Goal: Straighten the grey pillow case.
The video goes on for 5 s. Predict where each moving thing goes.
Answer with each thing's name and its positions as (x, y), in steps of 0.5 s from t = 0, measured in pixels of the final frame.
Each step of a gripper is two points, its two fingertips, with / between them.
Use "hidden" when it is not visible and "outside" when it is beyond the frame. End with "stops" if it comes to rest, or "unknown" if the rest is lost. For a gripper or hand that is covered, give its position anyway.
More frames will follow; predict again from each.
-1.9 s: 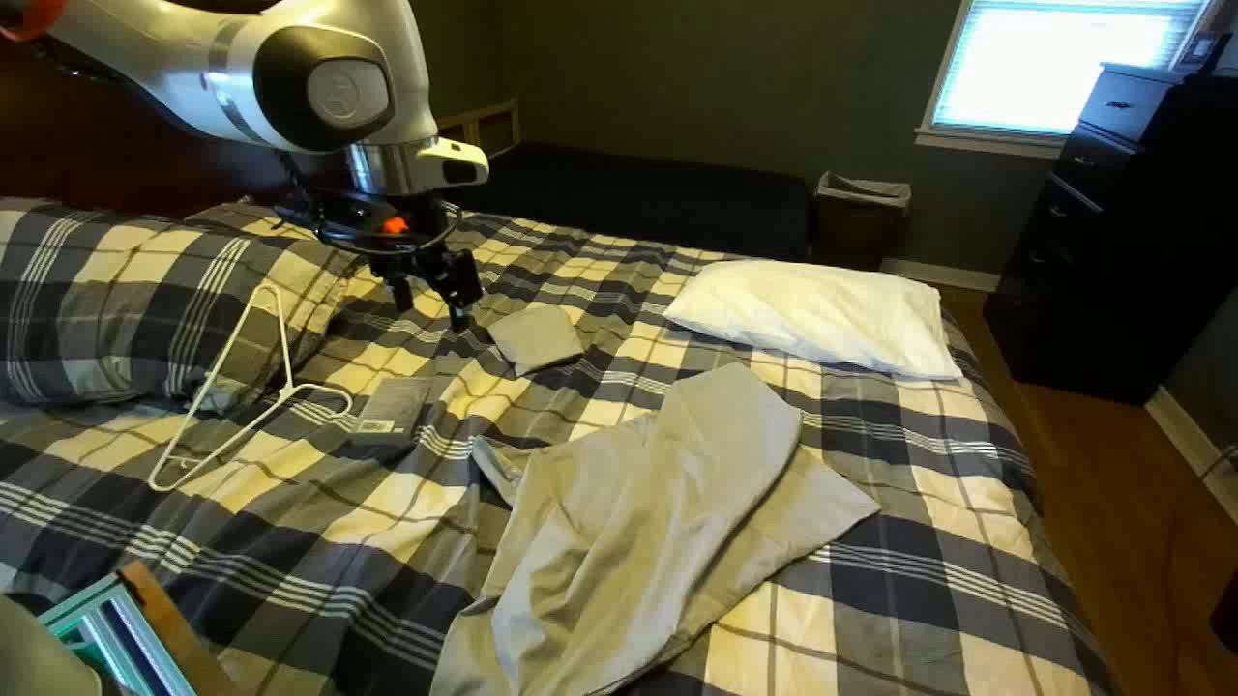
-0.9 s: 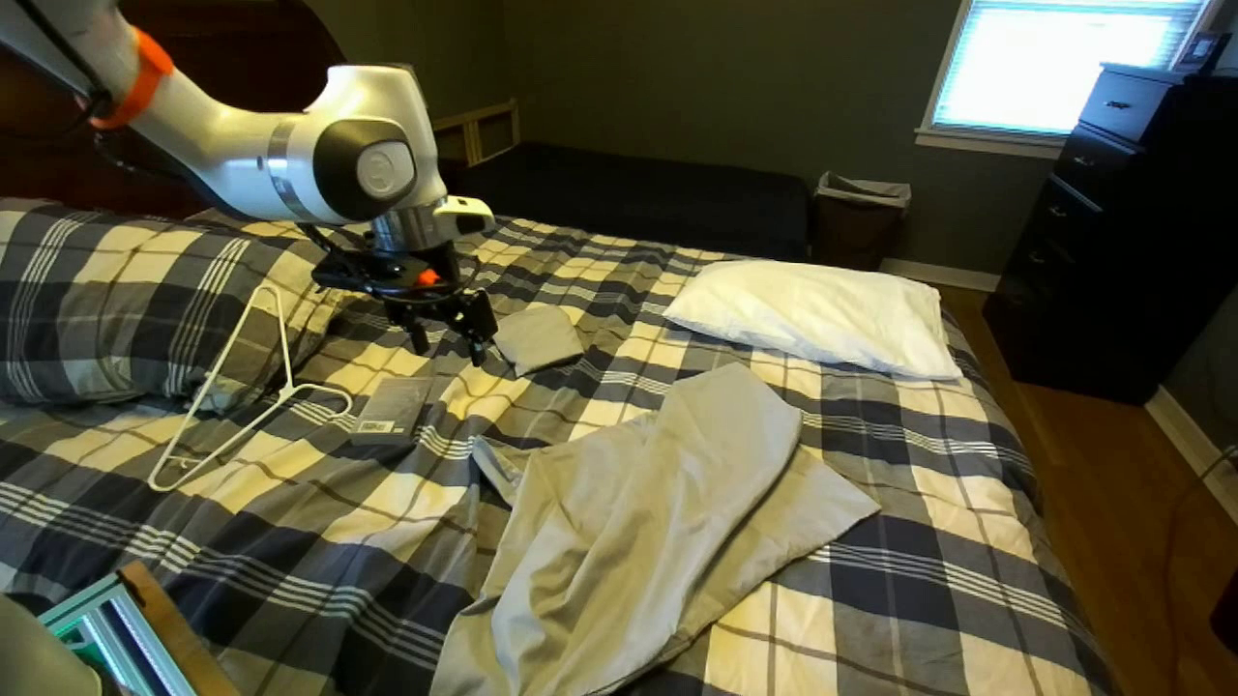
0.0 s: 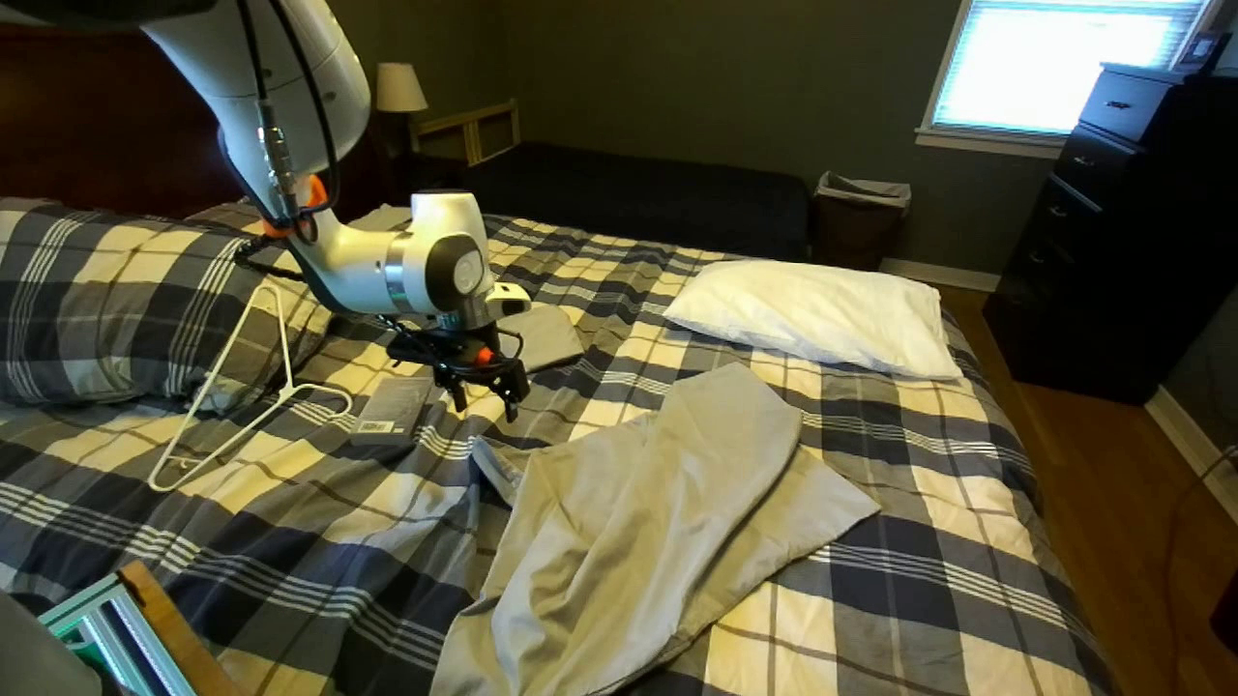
grey pillow case: (638, 530) (638, 530) (638, 530) (638, 530) (638, 530) (634, 525) (620, 505) (609, 492) stops
gripper: (513, 419)/(466, 411) (505, 418)/(464, 404) (490, 447)/(457, 432) (501, 457)/(472, 440) (501, 457)/(489, 450) (474, 448)/(473, 448) (419, 397)/(418, 397) (387, 378)/(385, 378) (384, 375)/(364, 372) (410, 382)/(365, 379) (426, 408)/(378, 407)

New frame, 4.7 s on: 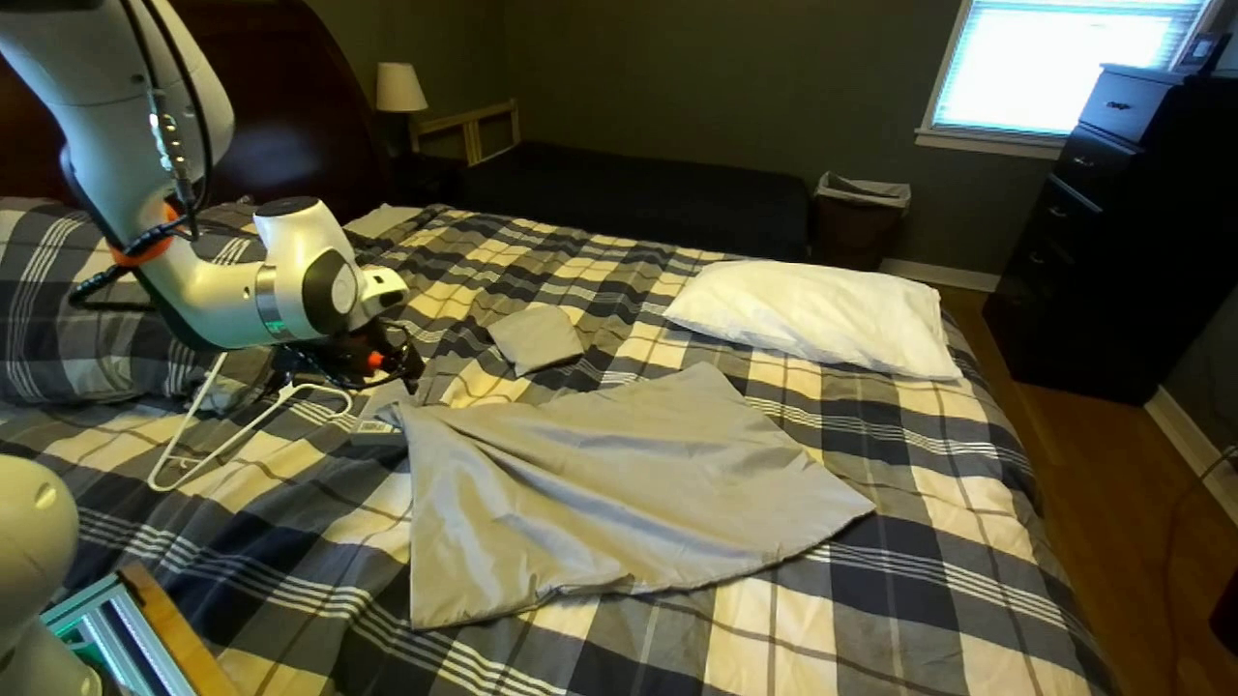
gripper: (413, 390)/(364, 387) (440, 430)/(392, 429) (445, 489)/(397, 488) (443, 499)/(393, 501) (444, 531)/(383, 553) (444, 569)/(381, 597) (452, 588)/(409, 604) (436, 618)/(429, 621) (409, 607)/(408, 608) (375, 579)/(374, 579) (379, 585)/(378, 585)

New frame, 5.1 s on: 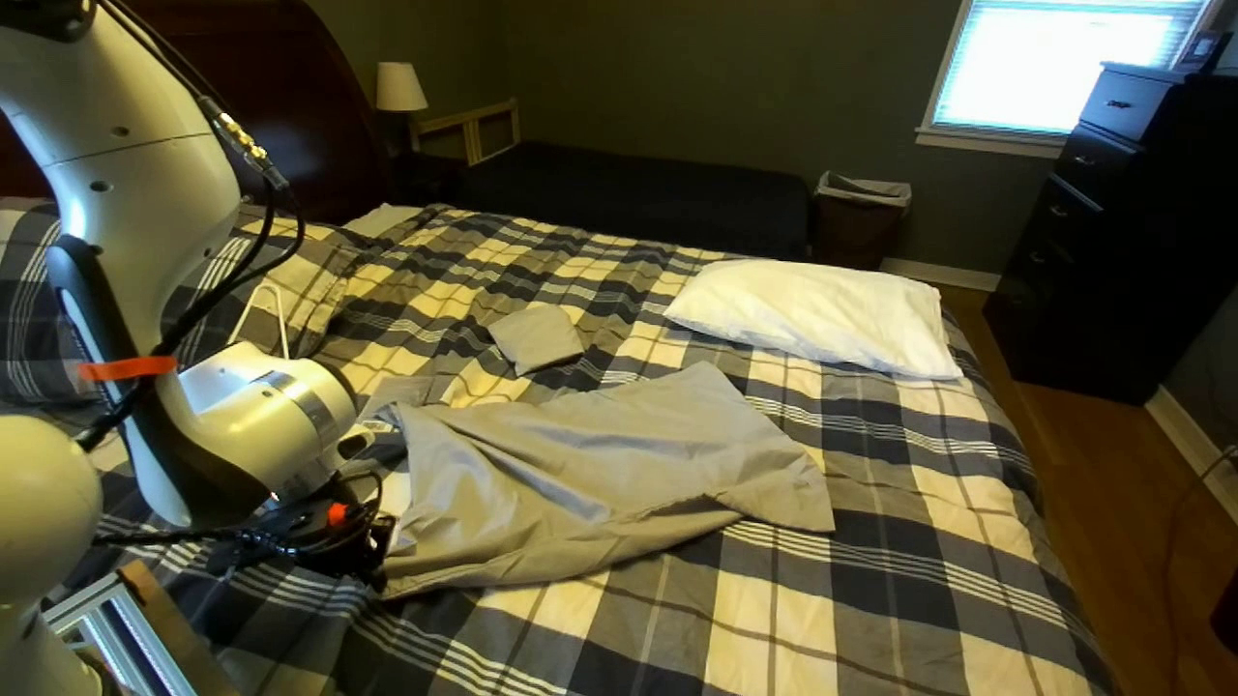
grey pillow case: (590, 478) (577, 492) (565, 503) (553, 512) stops
gripper: (379, 586)/(379, 586) (369, 639)/(368, 639) (353, 678)/(352, 677) outside outside/(368, 670) outside/(417, 646) (501, 632)/(482, 576) (616, 610)/(590, 548) (659, 577)/(620, 528) (662, 543)/(621, 502) (642, 542)/(607, 508)

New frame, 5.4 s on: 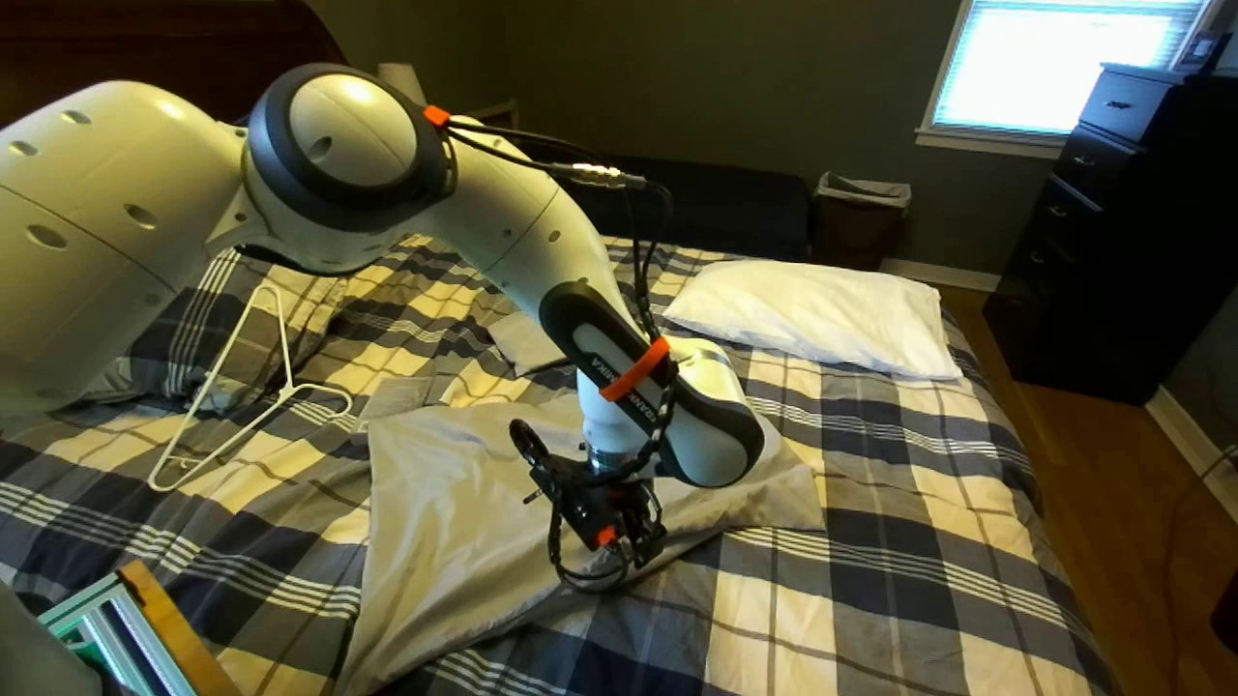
gripper: (642, 566)/(618, 540) (645, 561)/(640, 554) (643, 589)/(643, 588) (668, 663)/(654, 635) (745, 605)/(707, 553) (789, 548)/(743, 501) (807, 505)/(760, 461) (796, 517)/(754, 472) (793, 509)/(751, 464) (765, 518)/(731, 477) (766, 531)/(751, 511)

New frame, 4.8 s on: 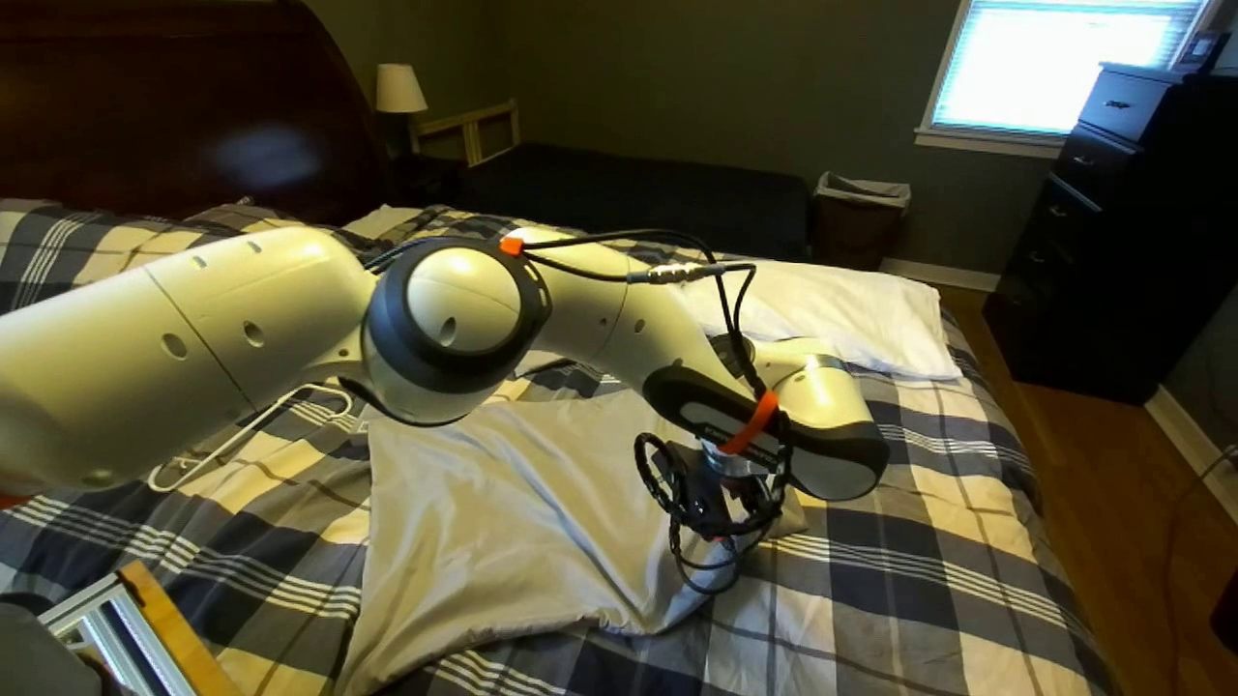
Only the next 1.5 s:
grey pillow case: (553, 522) (563, 527) (573, 533) (577, 535)
gripper: (761, 528)/(738, 499) (771, 528)/(769, 524) (803, 563)/(802, 562) (814, 582)/(803, 562)

